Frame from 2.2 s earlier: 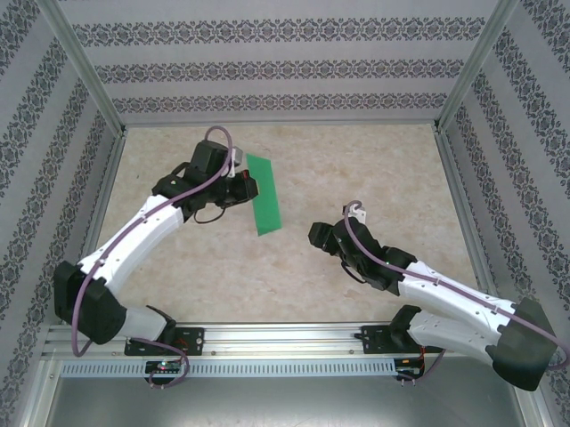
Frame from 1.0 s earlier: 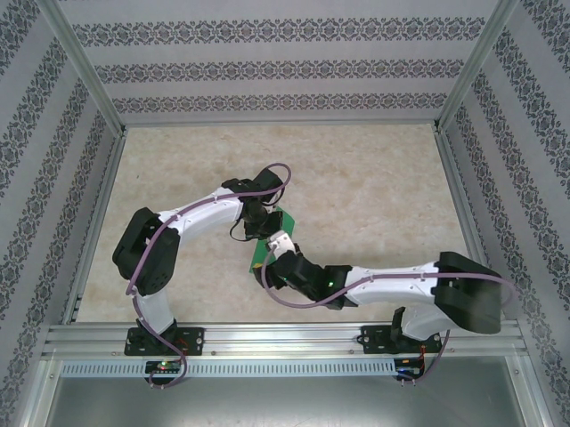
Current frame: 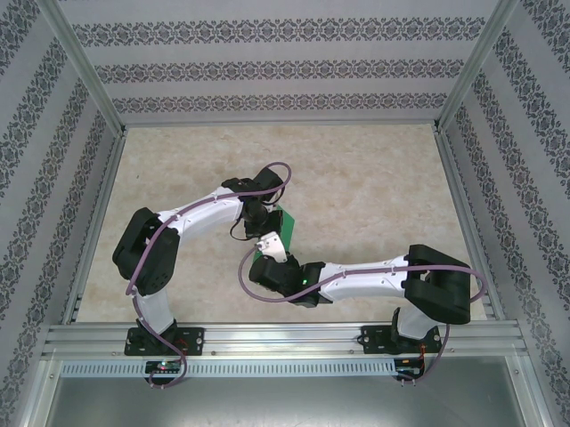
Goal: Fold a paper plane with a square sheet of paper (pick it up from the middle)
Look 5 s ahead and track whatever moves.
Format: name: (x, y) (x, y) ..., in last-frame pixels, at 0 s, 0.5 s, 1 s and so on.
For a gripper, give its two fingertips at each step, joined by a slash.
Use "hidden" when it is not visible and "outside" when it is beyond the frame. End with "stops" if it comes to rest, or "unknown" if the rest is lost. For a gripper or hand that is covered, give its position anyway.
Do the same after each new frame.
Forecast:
robot's left gripper: (274, 237)/(275, 237) (251, 219)/(274, 215) (245, 245)/(251, 243) (252, 251)/(255, 250) (255, 257)/(257, 256) stops
robot's right gripper: (266, 261)/(271, 259) (268, 255)/(268, 255) (269, 258)/(269, 258) (266, 261)/(266, 261) (266, 260)/(266, 260) (267, 261)/(267, 261) (275, 255)/(276, 255) (277, 251)/(278, 251) stops

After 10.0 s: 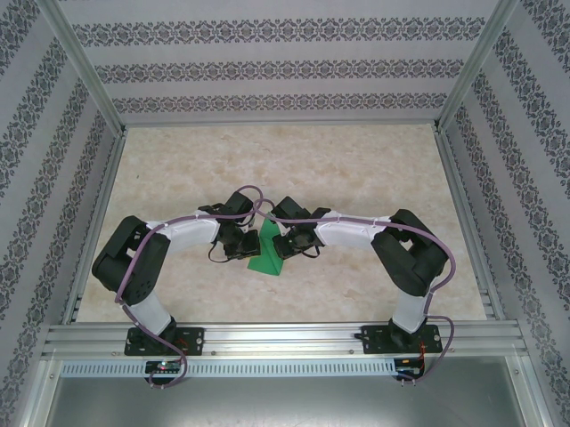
robot's left gripper: (254, 256)/(257, 255) (254, 252)/(258, 251) (263, 238)/(264, 237) (269, 237)/(270, 236) (266, 244)/(267, 243) stops
robot's right gripper: (280, 252)/(282, 251) (280, 253)/(282, 252) (280, 253)/(282, 252) (280, 253)/(282, 252) (280, 253)/(282, 252) (276, 250)/(282, 248) (267, 246)/(272, 245) (264, 254)/(267, 254) (266, 262)/(269, 263) (261, 261)/(264, 261) (266, 272)/(269, 273)

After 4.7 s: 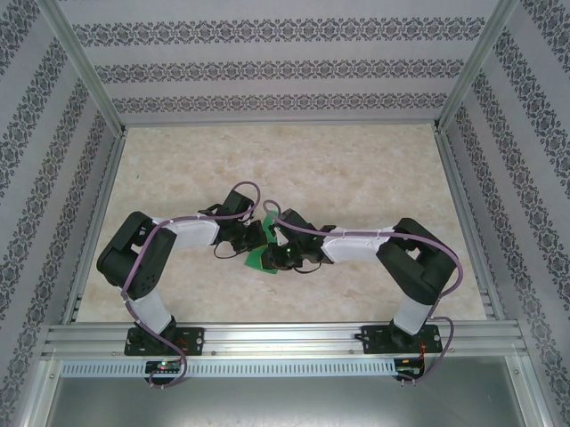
robot's left gripper: (264, 244)/(265, 244) (264, 244)/(265, 244) (264, 244)/(265, 244) (264, 245)/(265, 244) (264, 245)/(265, 244) (263, 245)/(265, 244) (263, 233)/(267, 231) (268, 242)/(269, 242) (265, 242)/(267, 241) (260, 236)/(261, 236) (253, 217)/(255, 216)

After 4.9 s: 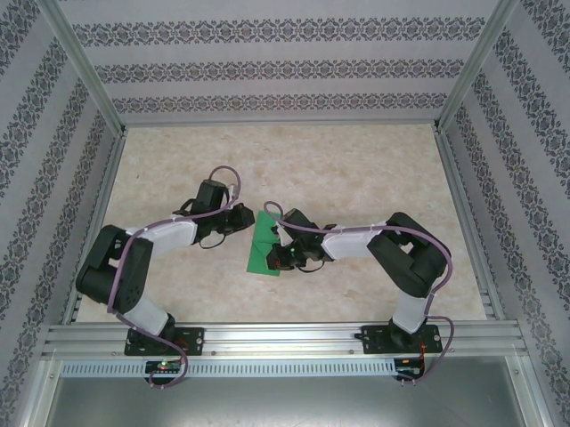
robot's left gripper: (252, 221)/(254, 220) (262, 238)/(262, 238) (264, 244)/(265, 244) (263, 245)/(264, 245) (263, 245)/(263, 245) (263, 245)/(263, 245) (263, 245)/(263, 245) (262, 242)/(263, 241) (262, 239)/(263, 239) (262, 245)/(262, 245) (262, 245)/(262, 245)
robot's right gripper: (269, 268)/(269, 268) (271, 268)/(271, 268) (271, 267)/(271, 267) (263, 252)/(264, 252) (267, 260)/(269, 261) (272, 267)/(273, 267) (278, 276)/(280, 276) (285, 262)/(293, 264) (276, 255)/(286, 258) stops

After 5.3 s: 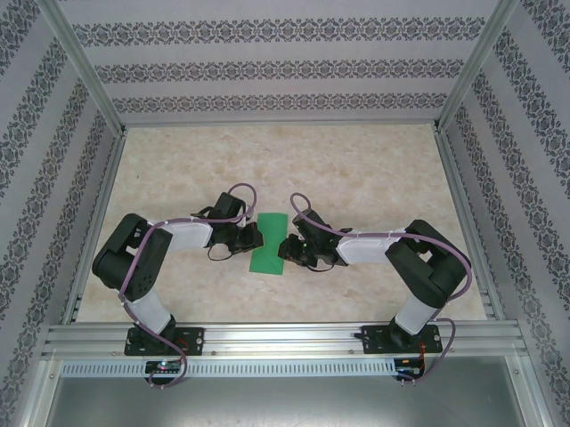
green folded paper: (269, 244) (269, 244) (269, 244) (269, 244) (267, 243) (266, 242) (311, 216) (303, 243) (295, 247) stops
robot's left gripper: (262, 245)/(262, 245) (262, 245)/(262, 245) (262, 245)/(262, 245) (261, 245)/(262, 245) (261, 245)/(262, 245) (259, 240)/(261, 240) (237, 211)/(241, 210) (209, 211)/(215, 208) (201, 216)/(210, 212) (269, 233)/(272, 232) (281, 240)/(285, 240)
robot's right gripper: (279, 255)/(285, 258) (279, 255)/(285, 258) (281, 256)/(285, 258) (277, 253)/(282, 255) (271, 249)/(278, 252) (273, 251)/(274, 252) (308, 227)/(309, 227) (314, 248)/(316, 247) (269, 256)/(285, 255) (304, 239)/(319, 244) (300, 246)/(303, 247)

